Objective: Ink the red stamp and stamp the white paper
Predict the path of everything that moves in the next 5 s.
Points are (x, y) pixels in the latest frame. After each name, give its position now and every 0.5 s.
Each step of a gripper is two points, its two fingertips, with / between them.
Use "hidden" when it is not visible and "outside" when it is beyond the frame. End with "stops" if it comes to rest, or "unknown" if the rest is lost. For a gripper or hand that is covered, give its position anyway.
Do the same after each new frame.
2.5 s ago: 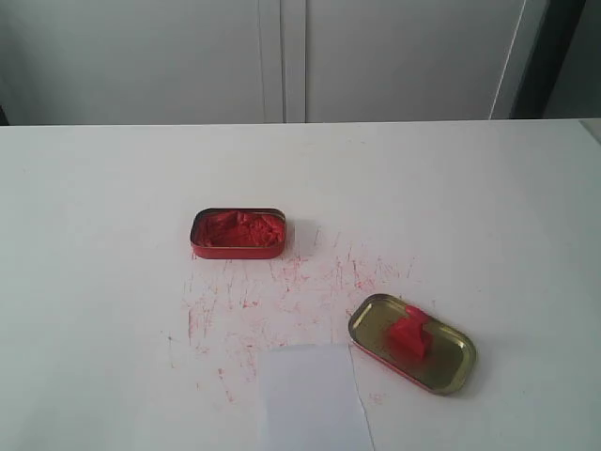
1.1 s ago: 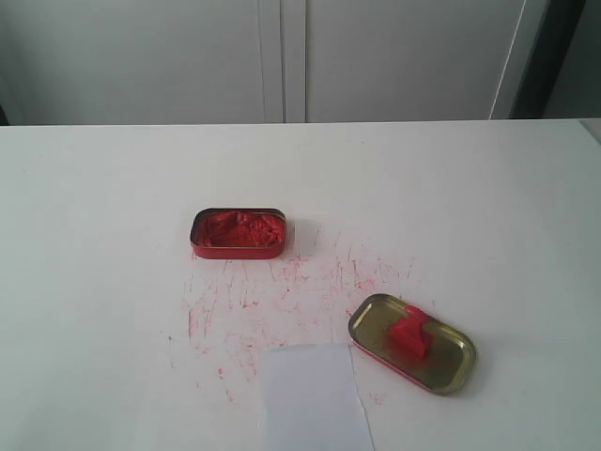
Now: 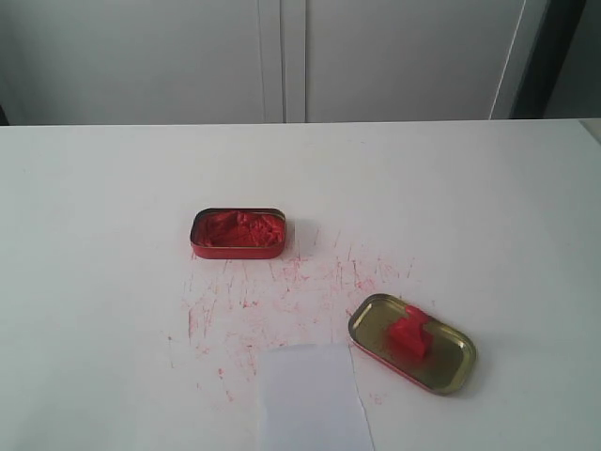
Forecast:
robot's right gripper: outside outside (599, 254)/(599, 254) (551, 263)/(551, 263) (478, 278)/(478, 278) (422, 291)/(422, 291) (402, 308)/(420, 296) (395, 313)/(414, 299) (399, 334)/(418, 319) (401, 342)/(419, 327) (407, 336)/(414, 331)

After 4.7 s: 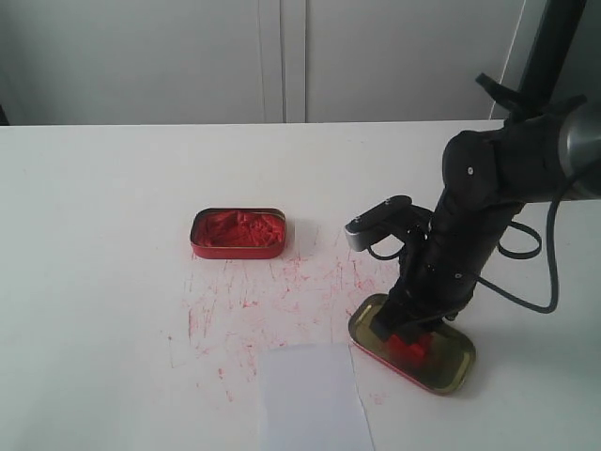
red stamp: (411, 335) (412, 337) (411, 326) (410, 311) (403, 289) (384, 257) (358, 226) (300, 214) (281, 219) (262, 224) (254, 225)
robot's right gripper: (400, 341)/(419, 326) (407, 337)/(415, 332) (406, 320)/(413, 315) (403, 304)/(410, 299) (401, 303)/(408, 298) (383, 261)/(391, 256) (352, 231)/(359, 227) (293, 216)/(301, 212) (252, 210)/(259, 206) (250, 219)/(257, 215) (258, 237)/(264, 233)

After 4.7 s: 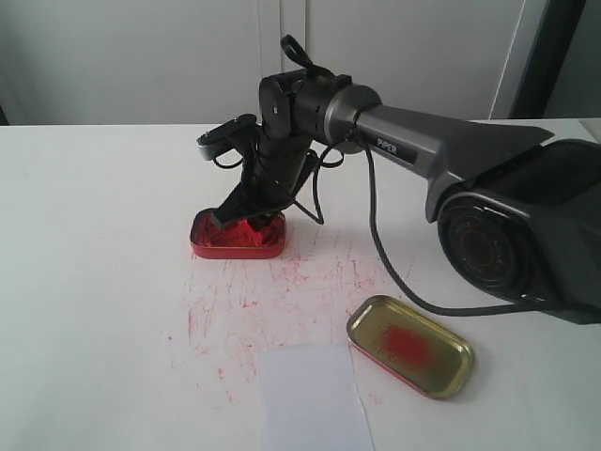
red stamp: (254, 225) (254, 225) (254, 225) (258, 221) (262, 217) (264, 220) (265, 225) (265, 226) (256, 231) (246, 235) (235, 223)
red ink paste tin: (239, 233) (239, 233) (239, 233) (242, 231) (246, 230) (248, 230) (250, 232) (251, 232) (239, 237) (228, 240) (220, 242)
robot's right gripper: (256, 229)/(262, 225) (259, 243)/(266, 238) (261, 244)/(267, 240) (268, 231)/(274, 227) (263, 221)/(270, 216) (264, 221)/(269, 215) (266, 232)/(269, 225) (266, 235)/(269, 228) (251, 235)/(255, 229) (241, 237)/(246, 232) (232, 229)/(239, 226)

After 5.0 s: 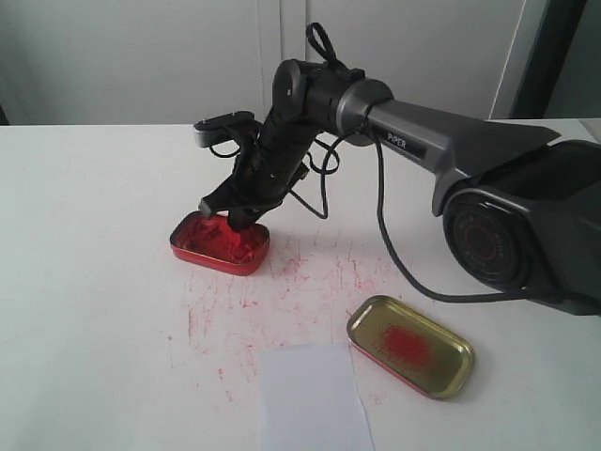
red stamp: (235, 223) (233, 204) (232, 185) (263, 206) (343, 290) (406, 347) (410, 370) (364, 395) (324, 411) (308, 395) (302, 389)
robot's right gripper: (232, 229)/(239, 226) (225, 214)/(232, 213) (223, 189)/(232, 189) (247, 202)/(257, 200) (332, 277)/(343, 272) (418, 357)/(430, 350) (410, 356)/(421, 347) (332, 388)/(343, 379) (313, 409)/(324, 401) (297, 396)/(307, 388) (297, 383)/(308, 376)

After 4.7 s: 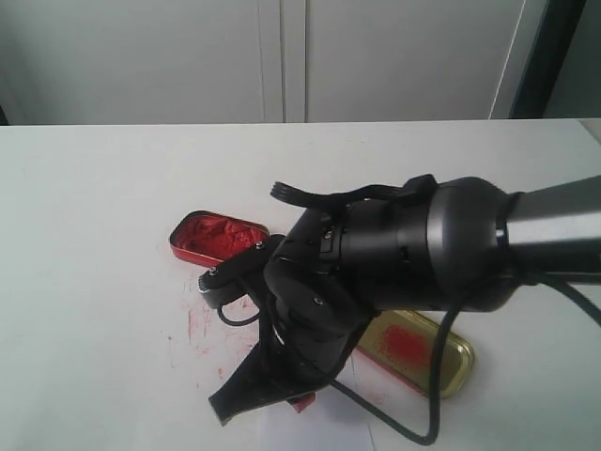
red stamp: (302, 389) (302, 389) (302, 388) (301, 388) (298, 382) (286, 359) (275, 351) (270, 334) (310, 302) (331, 276) (328, 267)
robot's right gripper: (290, 386)/(300, 379) (302, 382)/(312, 376) (296, 389)/(306, 383) (300, 401)/(310, 396) (289, 381)/(300, 376) (279, 358)/(290, 353) (272, 349)/(283, 346) (246, 337)/(257, 335) (306, 300)/(316, 300) (339, 259)/(347, 260) (342, 247)/(349, 249)

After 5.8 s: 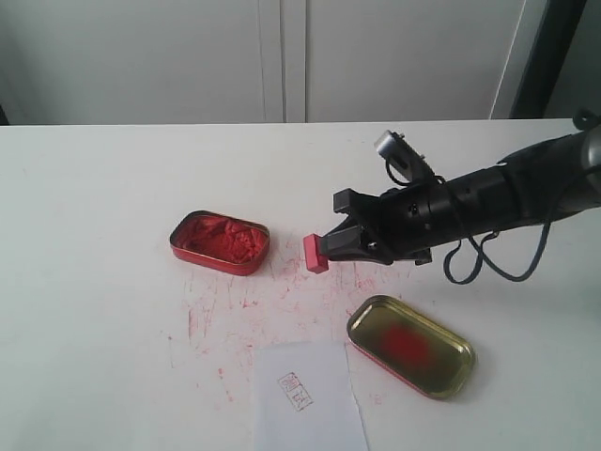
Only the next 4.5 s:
red stamp: (323, 252) (320, 251) (324, 253) (334, 258) (344, 262) (349, 265) stops
robot's right gripper: (317, 246)/(323, 250) (312, 243)/(317, 247) (321, 245)/(327, 249) (326, 251)/(332, 255) (325, 246)/(352, 265) (367, 256)/(384, 265) (422, 287)/(422, 287) (550, 321)/(550, 321) outside outside

